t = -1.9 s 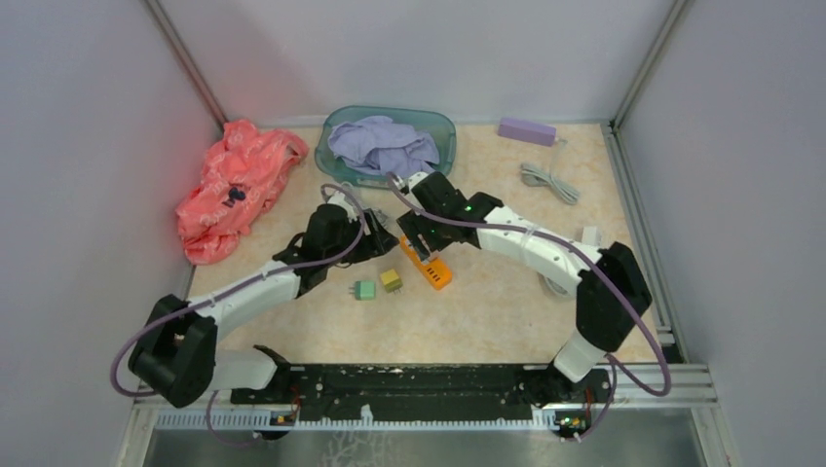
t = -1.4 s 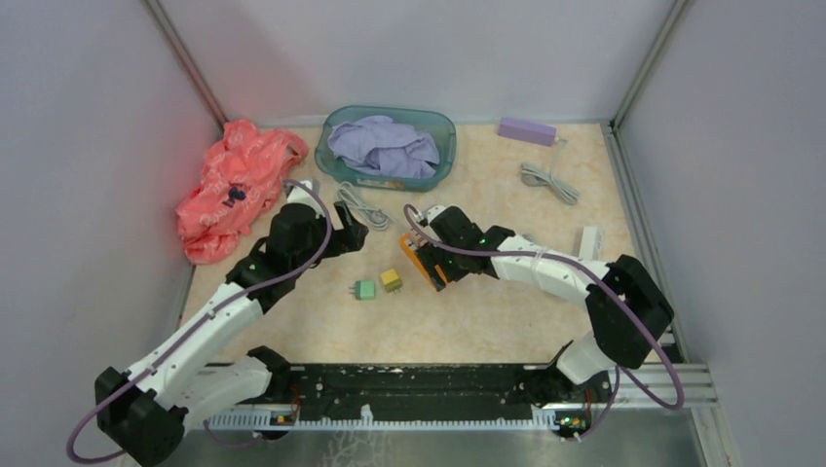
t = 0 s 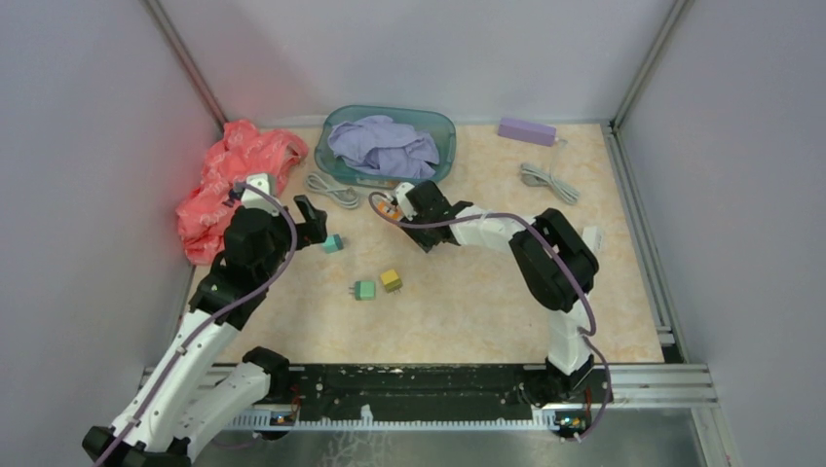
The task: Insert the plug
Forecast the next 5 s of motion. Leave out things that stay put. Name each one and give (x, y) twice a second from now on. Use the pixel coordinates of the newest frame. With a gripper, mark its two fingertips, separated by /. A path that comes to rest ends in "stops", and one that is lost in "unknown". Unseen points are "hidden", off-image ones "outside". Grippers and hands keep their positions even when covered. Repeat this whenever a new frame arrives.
white power strip: (587, 254) (587, 254) (587, 254) (581, 260) (563, 277) (546, 293) (520, 291) (492, 276) (468, 262) stops
bundled grey cord of white strip: hidden hidden (551, 268) (541, 269) (514, 272) (488, 275) (451, 269) (419, 250) (394, 236) (388, 234) (386, 233)
robot's right gripper: (424, 241)/(435, 228) (423, 235)/(444, 214) (473, 235)/(502, 220) (521, 247)/(552, 242) (520, 251)/(534, 250) (474, 255)/(480, 254) (428, 252)/(433, 249) (391, 234)/(395, 231) (361, 220)/(368, 215) (382, 233)/(399, 216) (459, 245)/(487, 234)

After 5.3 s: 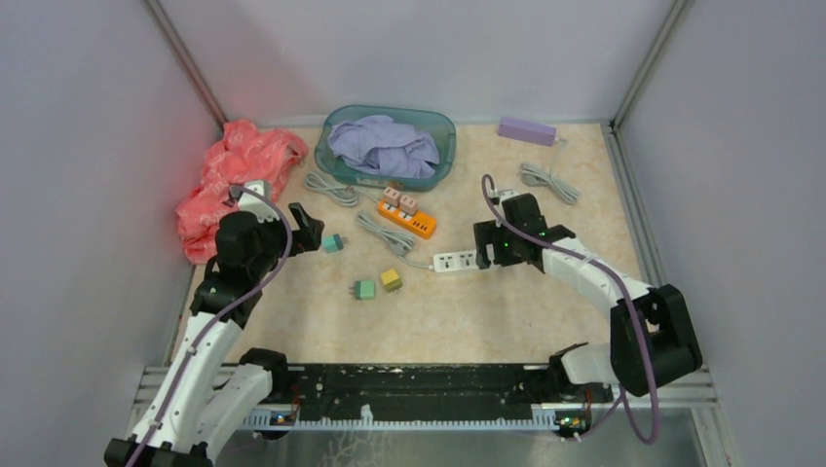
white power strip: (466, 261) (464, 262) (451, 265) (438, 268) (436, 267) (431, 264) (425, 263) (420, 264) stops
bundled grey cord of white strip: (386, 233) (385, 233) (381, 234) (377, 235) (375, 231) (372, 222) (369, 216) stops
robot's left gripper: (286, 227)/(321, 222) (290, 228)/(324, 224) (291, 229)/(325, 225) (292, 229)/(326, 225) (291, 229)/(325, 225) (292, 229)/(325, 225) (292, 229)/(325, 225) (302, 234)/(333, 229) (327, 260)/(356, 254) (340, 276)/(371, 274) (341, 284)/(371, 284)
robot's right gripper: (478, 261)/(508, 255) (473, 264)/(502, 259) (455, 268)/(480, 265) (446, 272)/(477, 257) (443, 270)/(461, 240) (451, 285)/(463, 258) (445, 278)/(455, 263) (432, 281)/(443, 267) (430, 279)/(451, 257) (433, 274)/(459, 251) (433, 271)/(459, 248)

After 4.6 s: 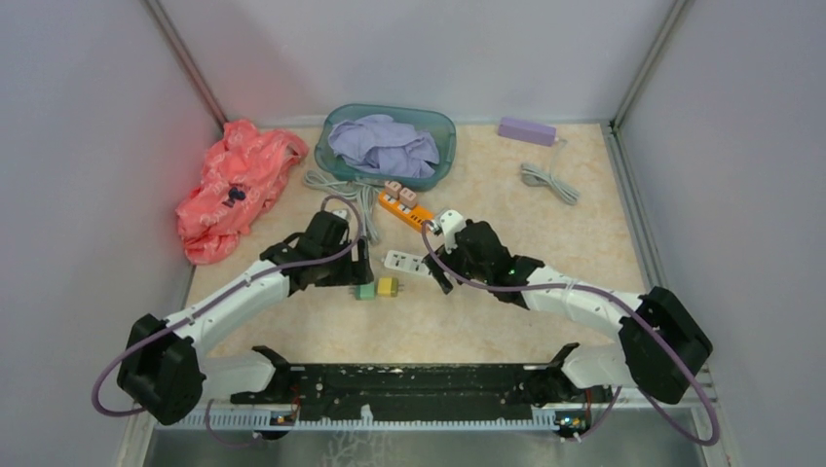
green plug: (364, 290) (364, 290) (366, 290) (368, 291) (370, 292) (370, 292) hidden (390, 269) (397, 260) stops
robot's left gripper: (342, 280)/(372, 277) (344, 285)/(372, 285) (364, 292)/(389, 290) (360, 290)/(387, 290) (354, 292)/(381, 298) (369, 295)/(385, 300) (369, 287)/(386, 291) (380, 274)/(394, 280) (393, 264)/(407, 272) stops
robot's right gripper: (434, 273)/(459, 250) (432, 271)/(458, 248) (433, 272)/(459, 249) (433, 272)/(459, 249) (434, 273)/(460, 250) (434, 273)/(460, 251) (430, 277)/(456, 256) (415, 268)/(443, 253) (404, 259)/(430, 251) (397, 259)/(418, 255) (402, 258)/(408, 256)

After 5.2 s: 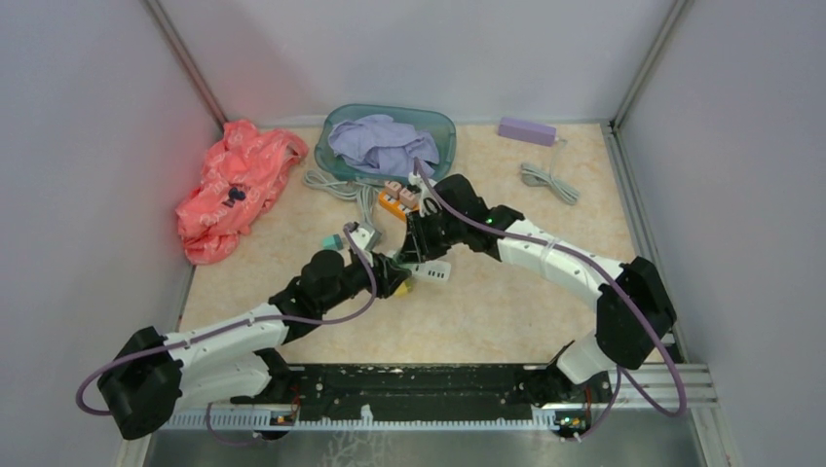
robot's left gripper: (398, 262)/(411, 271) (381, 258)/(401, 266) (371, 263)/(392, 263) (371, 270)/(388, 263) (376, 271)/(388, 264) (379, 271)/(389, 265) (380, 271)/(389, 265) (380, 270)/(389, 264) (379, 269)/(387, 264) (370, 271)/(380, 264) (354, 273)/(374, 265)

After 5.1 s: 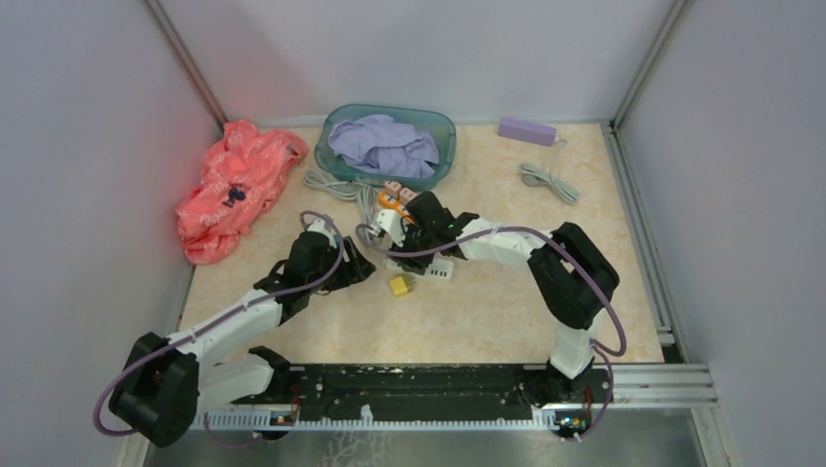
yellow plug: (401, 285) (401, 285) (401, 285) (401, 285) hidden hidden (406, 280) (402, 268) (397, 256) (398, 244) (401, 238)
robot's left gripper: (353, 273)/(374, 266) (367, 269)/(391, 269) (390, 268)/(413, 277) (398, 277)/(416, 287) (401, 283)/(416, 292) (402, 286)/(417, 293) (399, 275)/(415, 274) (393, 259)/(405, 251) (389, 253)/(398, 240) (393, 245)/(397, 230) (396, 240)/(398, 225)
robot's right gripper: (403, 269)/(408, 252) (413, 266)/(427, 239) (433, 253)/(461, 232) (440, 244)/(472, 226) (441, 245)/(473, 227) (446, 242)/(481, 226) (443, 240)/(479, 227) (430, 239)/(465, 226) (412, 241)/(444, 226) (394, 249)/(422, 234) (394, 246)/(414, 236)

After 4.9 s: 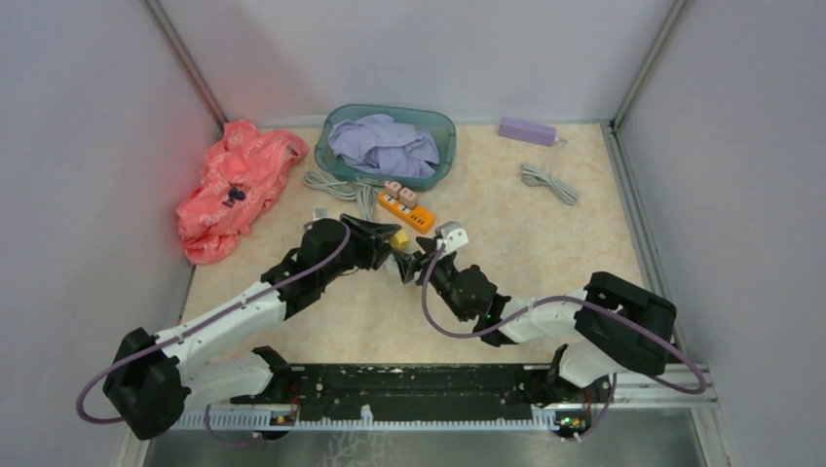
yellow plug: (400, 239) (403, 237) (403, 238) (402, 239) (403, 239) (407, 235) hidden hidden hidden (421, 254) (421, 255)
robot's left gripper: (396, 241)/(398, 226) (398, 241)/(399, 225) (398, 243)/(399, 227) (399, 242)/(399, 227) (396, 244)/(397, 229) (363, 258)/(372, 241) (356, 271)/(371, 256) (367, 278)/(381, 266) (374, 272)/(386, 262) (379, 270)/(389, 262) (382, 269)/(391, 262)
robot's right gripper: (394, 247)/(415, 237) (393, 240)/(412, 232) (394, 238)/(407, 232) (393, 242)/(406, 235) (395, 244)/(404, 239) (402, 241)/(410, 234) (412, 232)/(418, 224) (418, 242)/(422, 233) (420, 249)/(423, 240) (423, 255)/(426, 247) (423, 259)/(425, 251)

